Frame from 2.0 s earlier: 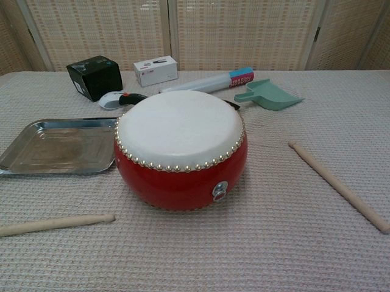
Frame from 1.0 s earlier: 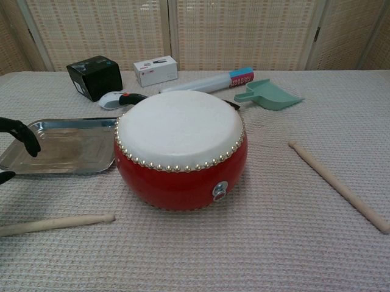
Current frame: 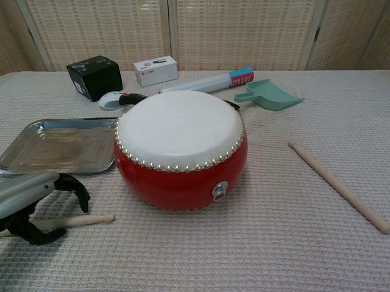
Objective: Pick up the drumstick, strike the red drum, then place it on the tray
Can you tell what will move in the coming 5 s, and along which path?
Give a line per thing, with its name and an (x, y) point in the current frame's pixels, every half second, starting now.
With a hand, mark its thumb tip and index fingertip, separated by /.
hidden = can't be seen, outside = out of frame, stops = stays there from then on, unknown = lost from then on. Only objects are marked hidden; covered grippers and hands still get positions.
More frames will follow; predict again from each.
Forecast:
wooden drumstick: (46, 225) (48, 224) (51, 221) (49, 207) (45, 175) (47, 145) (38, 142) (33, 160) (26, 167) (24, 172) (25, 172)
left robot hand: (66, 231)/(86, 211) (68, 231)/(83, 218) (71, 230)/(84, 221) (72, 219)/(82, 209) (64, 180)/(71, 163) (44, 138)/(49, 120) (32, 127)/(36, 113) (34, 132)/(39, 117) (36, 133)/(38, 115) (46, 152)/(43, 128) (54, 178)/(55, 150)

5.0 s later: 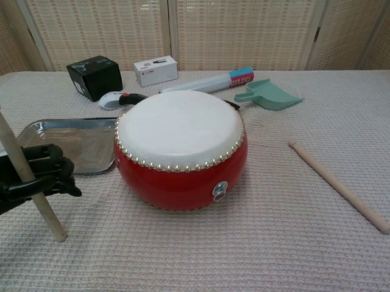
wooden drumstick: (26, 172) (45, 169) (51, 174) (46, 177) (38, 183) (31, 186) (17, 201) (19, 174) (25, 144) (42, 94) (90, 86)
left robot hand: (55, 179)/(56, 152) (60, 189)/(58, 163) (60, 203)/(58, 174) (63, 212)/(47, 191) (69, 224)/(40, 205) (75, 232)/(33, 213) (81, 248)/(30, 227) (80, 230)/(28, 216) (72, 200)/(19, 196) (57, 135)/(17, 129) (77, 105)/(51, 99)

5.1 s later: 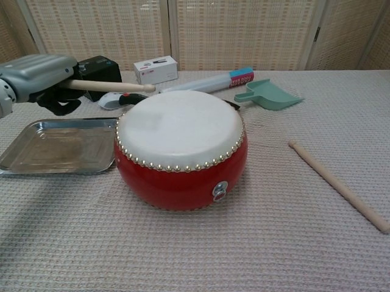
wooden drumstick: (97, 86) (110, 99) (109, 85) (111, 87) (114, 98) (112, 85) (111, 78) (112, 100) (109, 99) (107, 100) (93, 69)
left robot hand: (80, 102)/(56, 96) (88, 111)/(70, 105) (91, 103)/(69, 96) (92, 104)/(71, 97) (92, 110)/(74, 104) (93, 103)/(71, 96) (93, 101)/(70, 92) (92, 111)/(72, 105) (88, 110)/(69, 104) (87, 111)/(68, 105) (82, 94)/(58, 85)

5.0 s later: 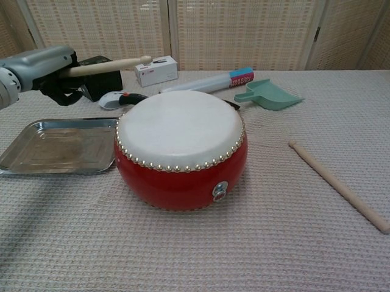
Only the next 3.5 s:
wooden drumstick: (93, 69) (81, 85) (85, 106) (87, 122) (89, 138) stops
left robot hand: (82, 94)/(58, 85) (70, 104)/(53, 97) (74, 118)/(66, 111) (74, 125)/(77, 116) (67, 141)/(78, 125) (63, 136)/(84, 94) (45, 120)/(63, 75) outside

